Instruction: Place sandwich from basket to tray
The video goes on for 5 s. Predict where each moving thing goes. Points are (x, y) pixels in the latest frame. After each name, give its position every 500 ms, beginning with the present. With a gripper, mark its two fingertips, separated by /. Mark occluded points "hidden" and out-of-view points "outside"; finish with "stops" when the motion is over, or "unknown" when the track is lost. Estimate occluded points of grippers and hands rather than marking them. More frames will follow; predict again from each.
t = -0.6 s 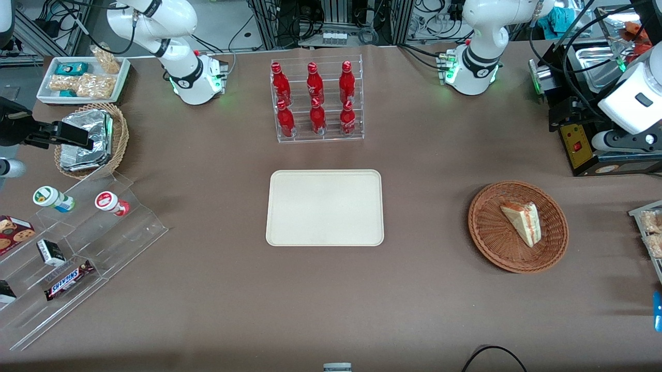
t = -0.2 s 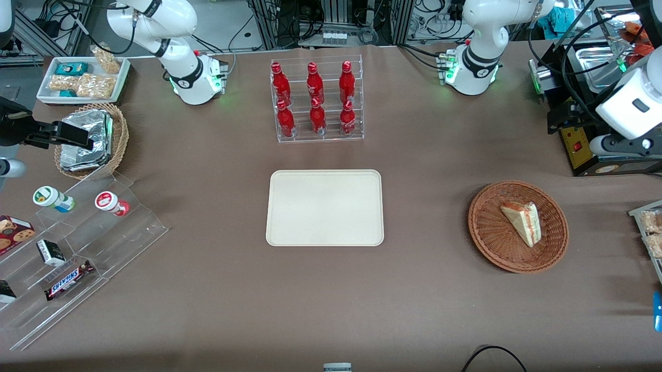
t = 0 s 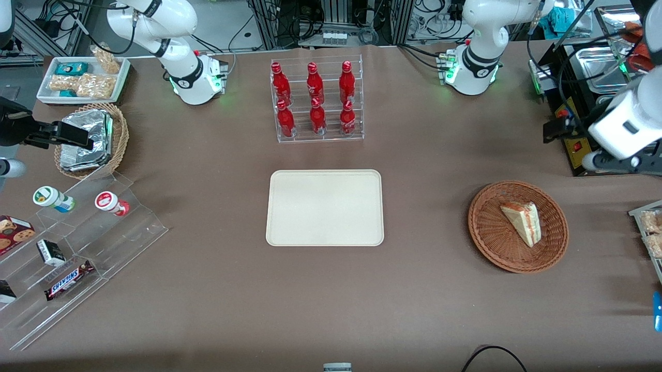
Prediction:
triangular sandwich: (523, 222) (523, 222) (523, 222) (523, 222) (523, 222) (523, 222) (523, 222) (515, 221) (469, 210) (413, 208) (358, 205)
gripper: (547, 139)/(590, 141) (542, 183)/(580, 182) (533, 203)/(565, 198) (530, 208)/(560, 201) (528, 224)/(552, 209) (515, 225)/(538, 210) (519, 221)/(529, 215) (516, 218)/(521, 215) (469, 207)/(474, 205) (393, 189)/(398, 189) (344, 189)/(349, 189)

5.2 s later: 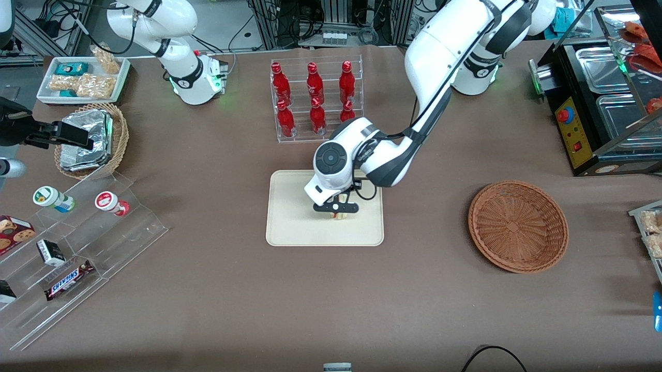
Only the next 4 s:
gripper: (339, 190)/(343, 190) (331, 197)/(336, 197) (322, 203)/(342, 202) (345, 218)/(376, 215) (432, 204)/(469, 205) (501, 160)/(544, 160) (512, 147)/(555, 143) (541, 150)/(582, 143) (536, 153)/(578, 146)

